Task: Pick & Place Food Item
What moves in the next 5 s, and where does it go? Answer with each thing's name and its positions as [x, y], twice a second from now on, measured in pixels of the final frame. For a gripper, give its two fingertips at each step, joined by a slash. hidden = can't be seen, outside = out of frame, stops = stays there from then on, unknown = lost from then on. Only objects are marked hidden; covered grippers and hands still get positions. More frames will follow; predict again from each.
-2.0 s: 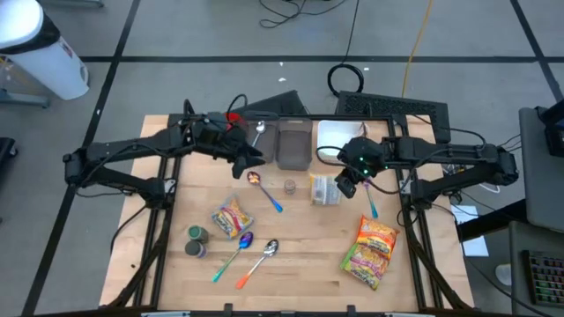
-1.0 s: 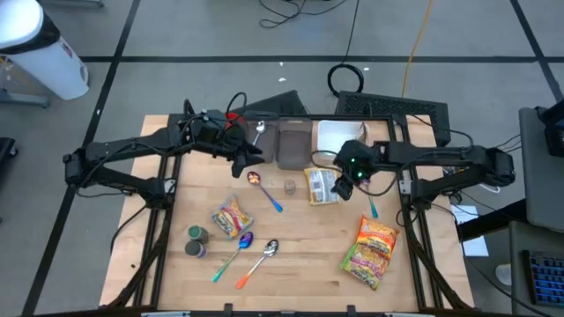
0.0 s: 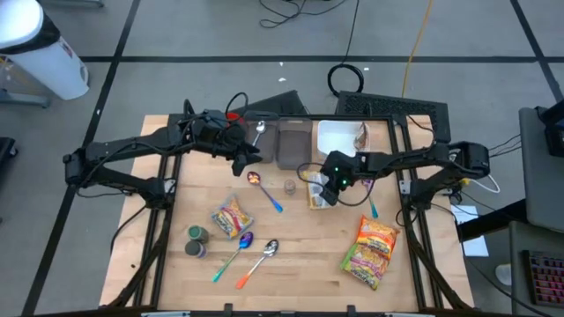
yellow ramen packet: [323, 189] [325, 207] [325, 207] [325, 206] [325, 206] [325, 206] [325, 206] [325, 206] [324, 204] [319, 192] [315, 183]
robot's right gripper: [320, 197]/[324, 191] [322, 206]/[326, 201] [328, 191]/[330, 187] [331, 188]/[332, 183] [334, 195]/[335, 189] [335, 191]/[336, 186] [335, 190]/[336, 187] [336, 194]/[336, 192] [335, 192]/[335, 192] [326, 178]/[326, 178] [323, 175]/[323, 175]

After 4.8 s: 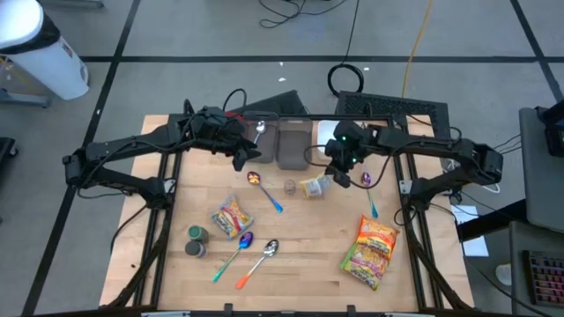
yellow ramen packet: [316, 185] [314, 179] [311, 174] [305, 168] [300, 163] [300, 160] [300, 159] [298, 157] [291, 141] [288, 107] [295, 89]
robot's left gripper: [258, 147]/[262, 154] [271, 138]/[274, 148] [298, 144]/[299, 154] [302, 150]/[303, 160] [302, 148]/[303, 158] [299, 143]/[301, 152] [300, 148]/[300, 148] [297, 148]/[297, 148] [287, 132]/[287, 132] [282, 99]/[282, 99] [290, 87]/[290, 87]
robot's right gripper: [324, 174]/[324, 174] [324, 172]/[324, 172] [319, 163]/[319, 163] [311, 155]/[311, 155] [305, 148]/[305, 148] [305, 148]/[305, 148] [305, 148]/[305, 148] [305, 147]/[306, 145] [310, 131]/[313, 122] [310, 121]/[316, 114] [311, 120]/[318, 116]

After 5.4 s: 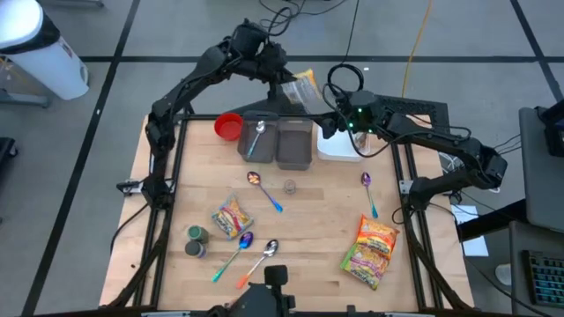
yellow ramen packet: [300, 88] [278, 91] [265, 100] [266, 112] [284, 121] [295, 119] [295, 118] [294, 117] [294, 119] stops
robot's left gripper: [296, 78]/[296, 78] [273, 82]/[273, 82] [256, 91]/[256, 91] [266, 116]/[266, 116] [283, 117]/[283, 117] [297, 110]/[297, 110] [294, 110]/[294, 110] [294, 108]/[294, 108] [293, 111]/[293, 111] stops

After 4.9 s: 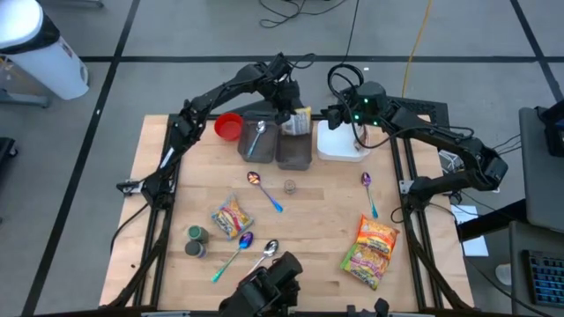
robot's left gripper: [296, 113]/[296, 114] [297, 113]/[297, 114] [296, 109]/[297, 113] [295, 91]/[297, 97] [268, 77]/[271, 83] [265, 83]/[268, 89] [250, 70]/[252, 77] [216, 70]/[221, 76] [237, 108]/[240, 114] [211, 132]/[212, 138] [220, 145]/[221, 151]
robot's right gripper: [321, 111]/[328, 108] [321, 111]/[328, 108] [321, 111]/[328, 108] [322, 111]/[328, 108] [322, 111]/[328, 108] [320, 108]/[327, 105] [320, 108]/[327, 106] [317, 110]/[322, 106] [312, 118]/[317, 114] [300, 129]/[305, 128] [275, 154]/[278, 151]

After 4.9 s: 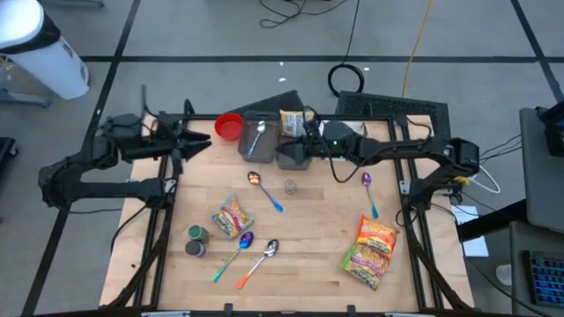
iridescent spoon with blue handle: [264, 190] [264, 190] [264, 190] [264, 190] [264, 190] [264, 190] [264, 190] [264, 190] [264, 191] [268, 195] [271, 199]
robot's left gripper: [215, 138]/[216, 144] [234, 169]/[236, 175] [244, 184]/[245, 191] [249, 191]/[254, 195] [259, 190]/[266, 190] [262, 184]/[268, 182] [260, 192]/[267, 189] [261, 191]/[267, 188] [263, 192]/[269, 189] [265, 191]/[266, 191] [273, 196]/[273, 196]
robot's right gripper: [276, 148]/[280, 146] [275, 167]/[277, 162] [294, 157]/[297, 150] [292, 160]/[296, 153] [320, 135]/[326, 125] [336, 134]/[341, 124] [335, 148]/[339, 139] stops

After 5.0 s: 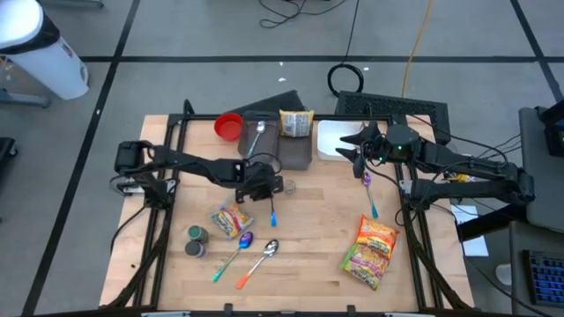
iridescent spoon with blue handle: [271, 199] [279, 174] [285, 153] [284, 155] [293, 163] [293, 162] [293, 162] [294, 161] [296, 159] [298, 158] [300, 156]
robot's left gripper: [273, 196]/[273, 196] [276, 167]/[276, 167] [287, 154]/[288, 154] [286, 156]/[286, 156] [296, 164]/[296, 164] [296, 161]/[296, 161] [296, 162]/[296, 162] [296, 162]/[296, 162] [298, 160]/[300, 162] [298, 157]/[301, 160] [302, 159]/[303, 160]
robot's right gripper: [336, 149]/[340, 140] [332, 160]/[333, 150] [318, 153]/[315, 145] [307, 136]/[304, 135] [300, 139]/[299, 139] [299, 140]/[299, 140] [299, 140]/[299, 140] [299, 140]/[299, 140] [300, 139]/[300, 139] stops

